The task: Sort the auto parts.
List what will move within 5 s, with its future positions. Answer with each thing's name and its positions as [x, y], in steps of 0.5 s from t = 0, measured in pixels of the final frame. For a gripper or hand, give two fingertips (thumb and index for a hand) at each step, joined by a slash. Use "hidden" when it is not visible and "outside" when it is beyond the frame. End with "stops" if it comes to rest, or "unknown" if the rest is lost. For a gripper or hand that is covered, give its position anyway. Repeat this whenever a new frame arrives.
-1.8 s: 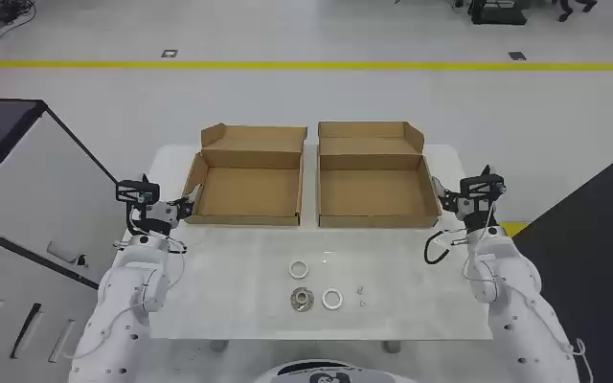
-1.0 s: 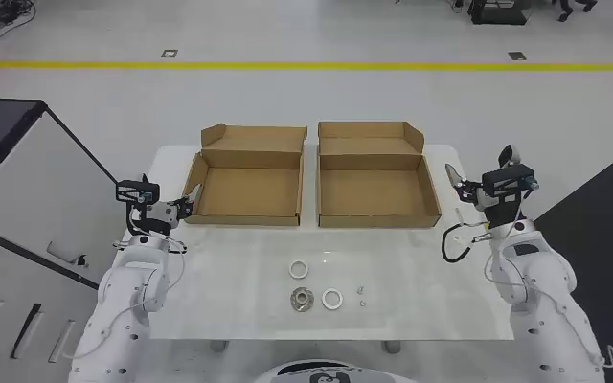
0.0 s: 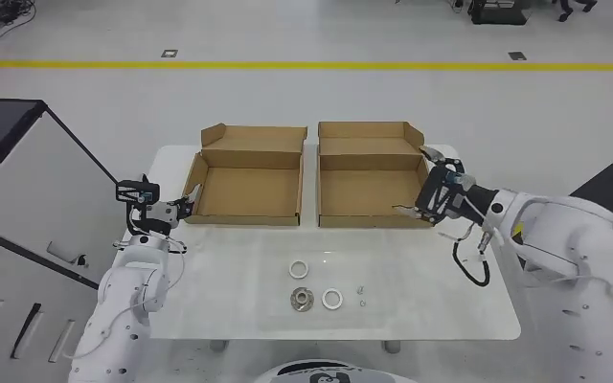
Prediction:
robot's right gripper: [392, 214]/[422, 148] [373, 233]/[381, 161] [368, 256]/[351, 188] [373, 281]/[344, 215] [381, 297]/[346, 232] [382, 294]/[352, 231] [382, 293]/[352, 231] [377, 315]/[346, 249] [375, 327]/[355, 258] [377, 314]/[366, 250] [372, 301]/[365, 261]

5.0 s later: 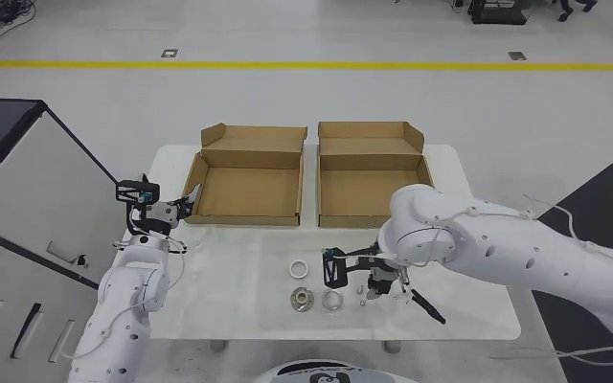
small silver bolt: [360, 290] [360, 290] hidden hidden hidden hidden hidden [359, 292] [361, 292] [364, 281] [380, 263]
robot's right gripper: [372, 301]/[365, 261] [365, 295]/[360, 265] [362, 298]/[359, 269] [362, 304]/[359, 275] [363, 302]/[361, 274] [363, 302]/[360, 274] [362, 302]/[360, 274] [361, 298]/[360, 278] [362, 287]/[362, 287] [367, 282]/[367, 281] [382, 256]/[381, 255]

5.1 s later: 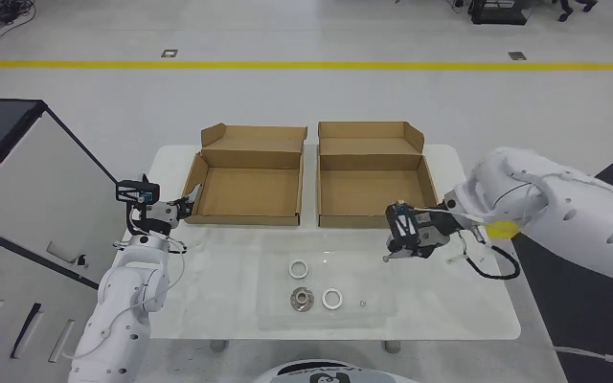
small silver bolt: [387, 259] [381, 249] [392, 256] [393, 258] [393, 258] [393, 258] [393, 258] [384, 255] [378, 247] [373, 235] [374, 234]
robot's right gripper: [390, 254]/[390, 253] [386, 245]/[386, 245] [397, 250]/[396, 249] [397, 252]/[396, 251] [397, 252]/[396, 251] [397, 252]/[396, 251] [397, 252]/[396, 251] [389, 253]/[389, 252] [381, 232]/[380, 231] [376, 224]/[375, 223] [376, 224]/[375, 223]

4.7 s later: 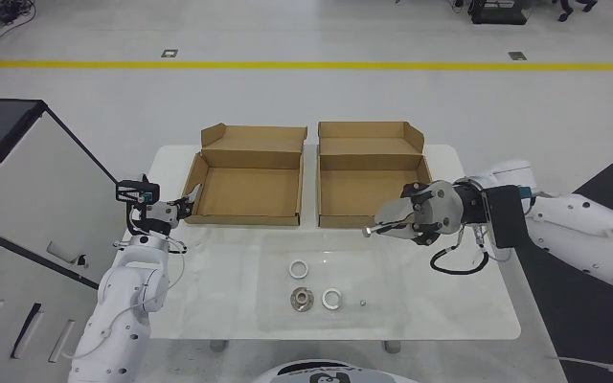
small silver bolt: [371, 231] [377, 236] [383, 240] [392, 238] [404, 225] [399, 219] [383, 249] [386, 261] [403, 259] [403, 257] [373, 247]
robot's right gripper: [376, 224]/[375, 223] [375, 225]/[375, 224] [382, 237]/[382, 235] [395, 225]/[395, 223] [406, 218]/[405, 216] [401, 211]/[400, 209] [380, 250]/[378, 248] [340, 240]/[339, 238] [407, 247]/[406, 245] [405, 251]/[403, 249] [365, 246]/[364, 244]

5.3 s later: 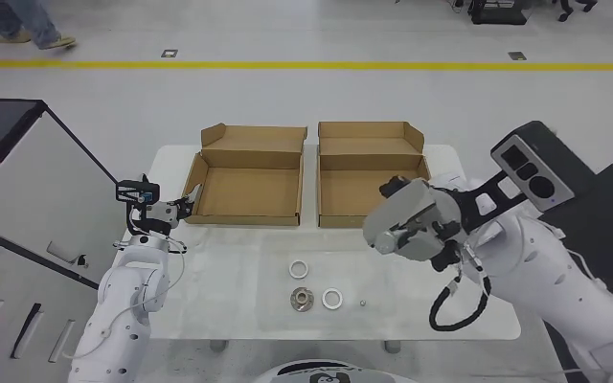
small silver bolt: [390, 241] [402, 257] [402, 257] [402, 257] [402, 257] [376, 210] [344, 143] [363, 148] [378, 152] hidden hidden
black power cord: hidden hidden [121, 25] [132, 40] [137, 49] [134, 48] [132, 48] [128, 47] [123, 45] [116, 41] [109, 37]
human hand: outside outside [151, 36]/[156, 36] [158, 46]/[163, 45] [163, 50]/[167, 50] [162, 48]/[167, 49] [161, 47]/[169, 47] outside outside outside outside
robot's right gripper: [392, 237]/[390, 235] [404, 250]/[403, 248] [405, 250]/[403, 248] [405, 250]/[403, 248] [405, 250]/[403, 248] [364, 193]/[363, 191] [354, 147]/[355, 147] [388, 150]/[388, 149] [383, 150]/[383, 150] [379, 150]/[380, 150] [397, 141]/[398, 141]

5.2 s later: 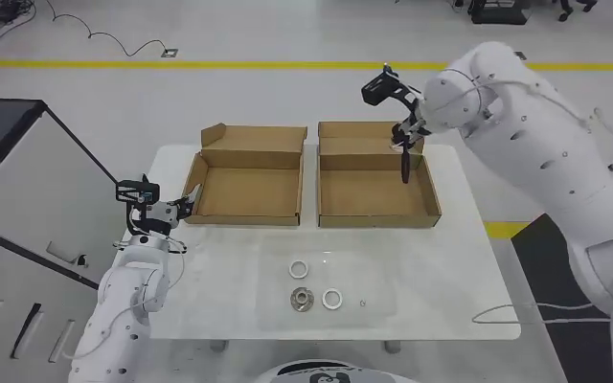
small silver bolt: hidden hidden hidden [396, 184] [398, 187] [393, 189] [392, 194] stops
robot's right gripper: [397, 142]/[398, 142] [390, 163]/[391, 163] [395, 171]/[395, 170] [397, 182]/[398, 182] [398, 179]/[398, 179] [394, 186]/[395, 185] [394, 192]/[394, 192] [387, 198]/[401, 192] [373, 191]/[416, 172] [372, 188]/[402, 152] [371, 190]/[400, 153]

